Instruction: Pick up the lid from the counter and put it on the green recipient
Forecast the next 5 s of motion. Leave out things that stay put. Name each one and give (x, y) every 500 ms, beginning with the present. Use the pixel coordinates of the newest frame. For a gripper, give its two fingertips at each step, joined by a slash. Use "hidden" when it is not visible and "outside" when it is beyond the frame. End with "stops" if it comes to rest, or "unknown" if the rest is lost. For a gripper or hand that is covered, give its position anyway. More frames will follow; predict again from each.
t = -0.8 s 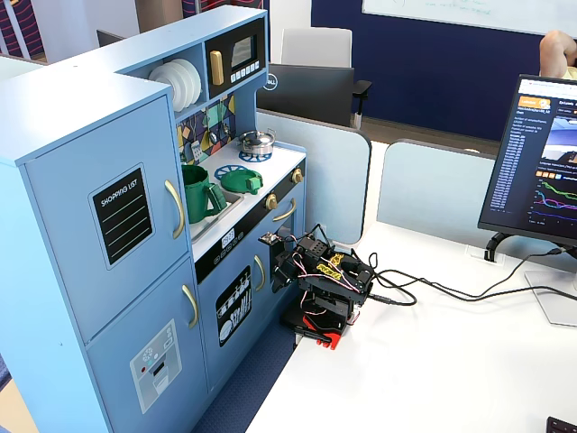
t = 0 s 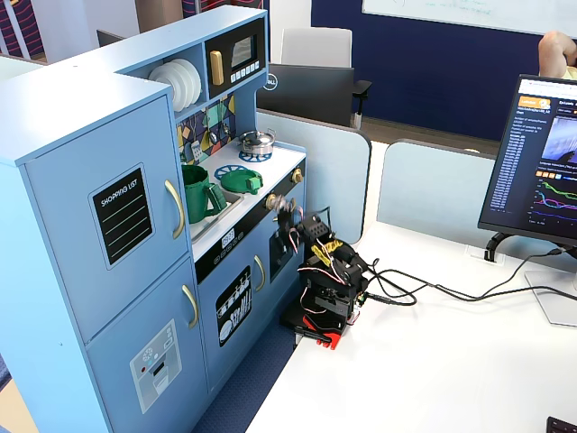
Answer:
green plastic lid: (242, 181) (242, 181) (241, 181) (241, 181) (230, 167) (217, 150) (201, 153) (191, 161) (191, 164) (192, 169) (193, 172)
black robot gripper: (275, 258)/(277, 261) (254, 199)/(255, 202) (243, 185)/(247, 190) (241, 184)/(245, 189) (235, 170)/(237, 174) (227, 152)/(229, 157) (210, 154)/(213, 159) (201, 161)/(204, 165) (203, 163)/(202, 169) (209, 163)/(201, 174) (222, 172)/(207, 187)

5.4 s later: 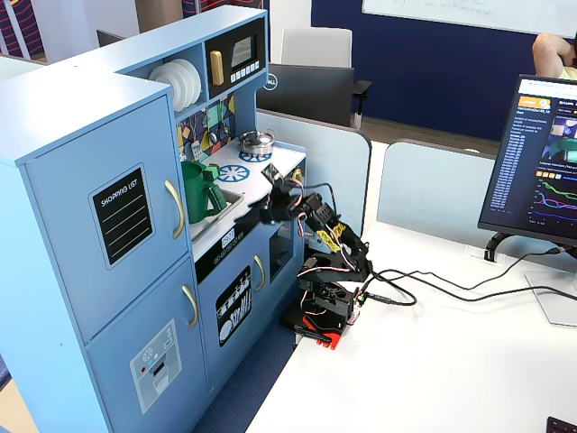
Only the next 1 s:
black robot gripper: (248, 206)/(234, 222) (265, 272)/(265, 275) (272, 292)/(273, 294)

